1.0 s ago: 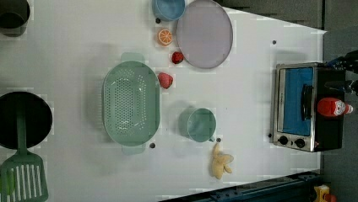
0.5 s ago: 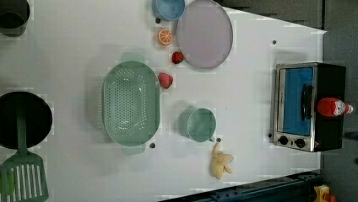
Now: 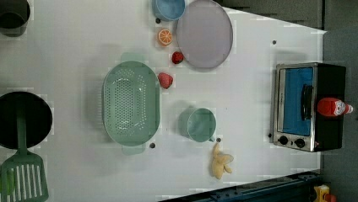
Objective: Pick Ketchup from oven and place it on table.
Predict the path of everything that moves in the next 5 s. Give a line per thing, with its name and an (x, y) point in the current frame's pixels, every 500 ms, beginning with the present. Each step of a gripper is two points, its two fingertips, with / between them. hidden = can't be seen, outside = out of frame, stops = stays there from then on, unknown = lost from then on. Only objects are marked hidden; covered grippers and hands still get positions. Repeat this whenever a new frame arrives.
red ketchup bottle: (333, 107) (333, 107) (333, 107) (334, 105) (334, 106) (332, 105) (308, 98) (277, 97) (247, 105) (239, 104) (239, 99)
black robot gripper: outside (352, 99)/(356, 121) (349, 96)/(351, 120) (340, 96)/(339, 119) (335, 98)/(336, 117) (333, 98)/(336, 117) (307, 93)/(312, 117) (274, 92)/(280, 113) (243, 99)/(250, 114) (236, 97)/(242, 114) (257, 86)/(262, 108)

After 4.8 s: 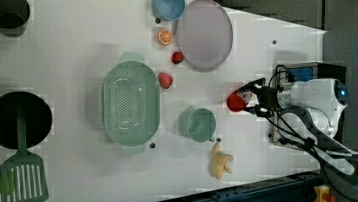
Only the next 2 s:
black robot gripper: (239, 90)/(244, 109) (284, 80)/(289, 107) (326, 70)/(331, 105) (339, 75)/(345, 109) (333, 71)/(340, 104)

